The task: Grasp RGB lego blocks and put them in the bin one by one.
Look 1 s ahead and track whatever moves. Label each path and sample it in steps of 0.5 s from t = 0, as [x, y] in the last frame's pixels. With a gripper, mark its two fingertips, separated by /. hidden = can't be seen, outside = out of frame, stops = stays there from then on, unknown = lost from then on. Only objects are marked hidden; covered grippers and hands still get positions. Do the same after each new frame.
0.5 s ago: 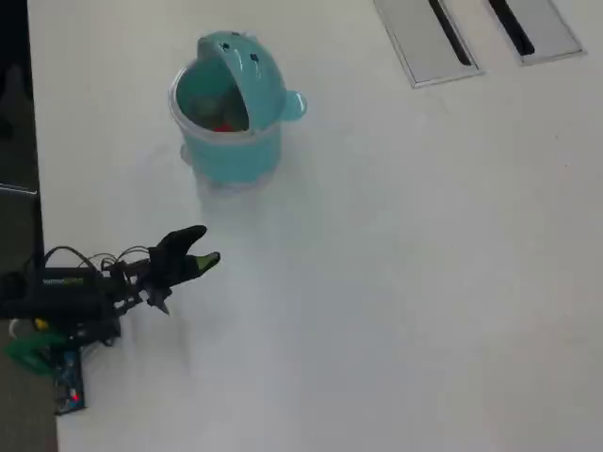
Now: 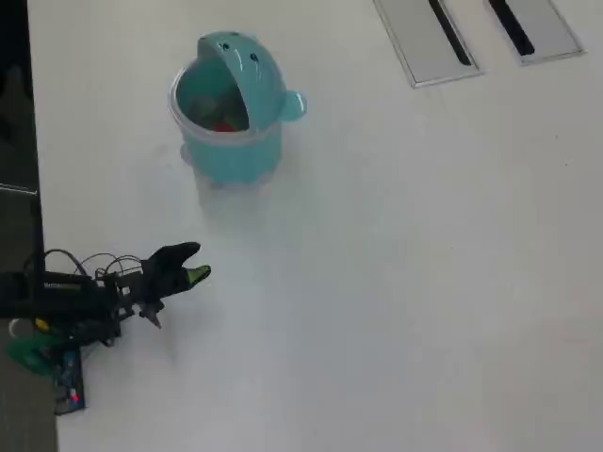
gripper: [204, 247]/[209, 261] [199, 247]/[204, 261] [206, 267]/[203, 280]

